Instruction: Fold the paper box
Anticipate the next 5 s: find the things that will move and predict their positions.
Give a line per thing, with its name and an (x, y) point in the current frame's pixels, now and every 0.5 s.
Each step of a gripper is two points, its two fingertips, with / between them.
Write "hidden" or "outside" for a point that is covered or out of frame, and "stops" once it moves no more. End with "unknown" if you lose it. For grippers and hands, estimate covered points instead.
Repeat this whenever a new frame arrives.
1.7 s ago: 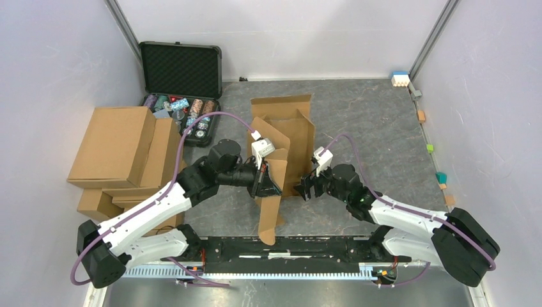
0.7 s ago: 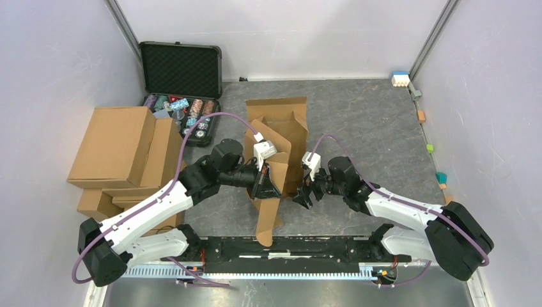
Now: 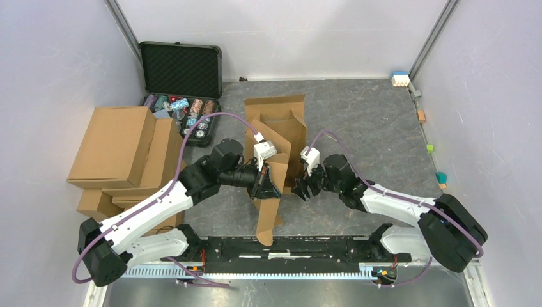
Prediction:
brown cardboard box: (274, 155) (274, 154) (273, 152) (271, 150) (270, 148) (268, 147) (277, 147) (287, 145) (288, 139) (279, 135) (270, 131)
robot's left gripper: (281, 195)/(281, 195) (282, 195)/(282, 195) (282, 195)/(282, 195) (280, 196)/(280, 196) (280, 196)/(280, 196) (280, 197)/(280, 197) (273, 195)/(274, 197) (256, 186)/(260, 189) (257, 185)/(257, 185) (259, 184)/(259, 184) (263, 185)/(263, 185)
robot's right gripper: (292, 190)/(301, 177) (293, 182)/(301, 175) (293, 179)/(301, 174) (290, 172)/(304, 166) (287, 163)/(296, 158) (284, 163)/(293, 158) (299, 161)/(301, 160) (316, 163)/(321, 162) (305, 162)/(325, 158) (299, 153)/(319, 148) (287, 142)/(303, 137)

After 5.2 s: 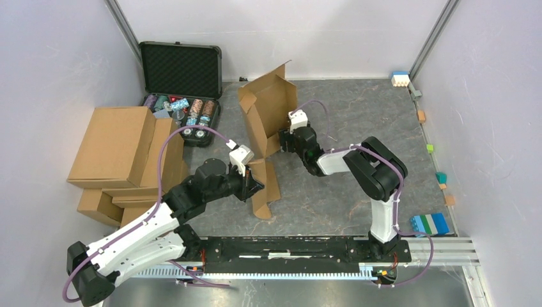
brown cardboard box: (266, 129) (255, 126) (251, 127) (246, 129) (240, 131) (243, 132) (259, 140) (278, 154) (284, 159) stops
robot's left gripper: (264, 185)/(264, 185) (263, 184)/(263, 184) (259, 183)/(259, 183) (257, 184)/(257, 184) (256, 186)/(256, 186) (253, 187)/(254, 187) (236, 186)/(249, 190) (227, 168)/(247, 173) (237, 123)/(262, 133) (277, 106)/(296, 122) (283, 79)/(294, 85)
robot's right gripper: (281, 138)/(297, 133) (265, 134)/(281, 130) (262, 138)/(275, 135) (260, 142)/(260, 142) (251, 146)/(251, 146) (245, 146)/(245, 146) (271, 154)/(271, 154) (295, 163)/(295, 163) (302, 167)/(302, 167) stops

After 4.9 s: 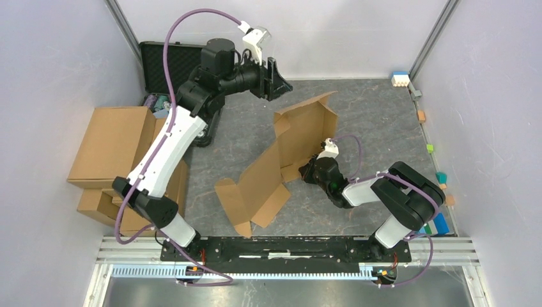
robot's left gripper: (281, 81)/(293, 87) (295, 104)/(305, 108) (299, 115)/(309, 121) (300, 116)/(313, 130) (301, 121)/(311, 137) (302, 124)/(303, 127) (301, 124)/(303, 129) (299, 120)/(303, 136) (297, 117)/(298, 121) (296, 116)/(296, 116) (295, 111)/(299, 124)

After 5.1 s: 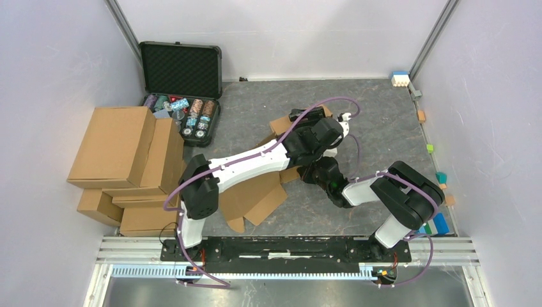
brown cardboard box: (276, 164) (280, 166) (283, 168) (287, 170) (280, 167) (279, 166) (277, 168) (278, 170) stops
robot's left gripper: (294, 111)/(299, 126) (294, 112)/(302, 134) (296, 121)/(308, 144) (307, 128)/(319, 150) (303, 118)/(316, 139) (295, 100)/(312, 118) (292, 115)/(307, 130) (293, 121)/(306, 137) (294, 122)/(301, 133) (298, 122)/(304, 134) (295, 119)/(301, 131)

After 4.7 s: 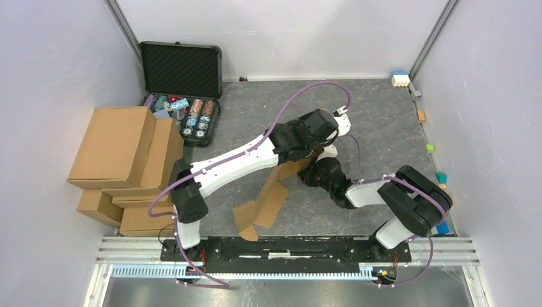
brown cardboard box: (280, 176) (280, 170) (279, 171) (277, 171) (275, 171) (272, 171) (269, 171) (269, 170) (272, 167) (278, 155) (283, 142)
robot's left gripper: (297, 121)/(303, 133) (292, 117)/(299, 129) (290, 120)/(296, 132) (289, 122)/(294, 134) (288, 122)/(293, 134) (281, 120)/(287, 132) (279, 122)/(284, 134) (272, 121)/(283, 143) (258, 116)/(276, 136) (207, 109)/(232, 113) (201, 125)/(222, 118)
robot's right gripper: (300, 172)/(300, 172) (320, 164)/(326, 164) (321, 151)/(342, 135) (308, 145)/(317, 126) (303, 130)/(308, 112) (303, 125)/(304, 120) (301, 126)/(302, 117) (301, 120)/(301, 118) (300, 120)/(300, 119) (307, 114)/(307, 113) (331, 154)/(332, 154)

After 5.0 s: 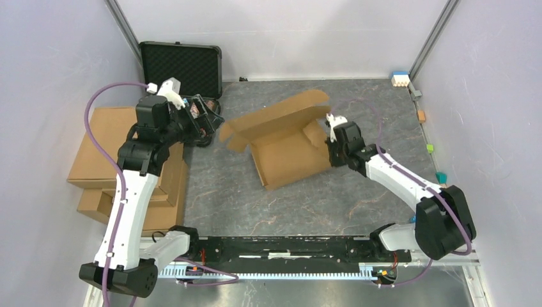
brown cardboard box: (284, 141) (288, 145) (293, 148) (292, 151) (291, 153) (291, 155) (290, 156) (288, 157) (287, 159) stops
robot's left gripper: (201, 127)/(222, 119) (220, 169)/(237, 163) (244, 172)/(263, 169) (258, 168)/(258, 168) (255, 170)/(255, 170) (253, 173)/(253, 173) (253, 173)/(253, 173) (252, 174)/(252, 174) (251, 176)/(251, 176) stops
robot's right gripper: (332, 159)/(332, 159) (333, 184)/(333, 184) (333, 186)/(333, 186) (330, 184)/(333, 183) (319, 183)/(335, 180) (316, 170)/(334, 169) (314, 170)/(327, 170) (322, 170)/(324, 170) (324, 167)/(326, 167) (321, 168)/(330, 166) (320, 178)/(332, 175)

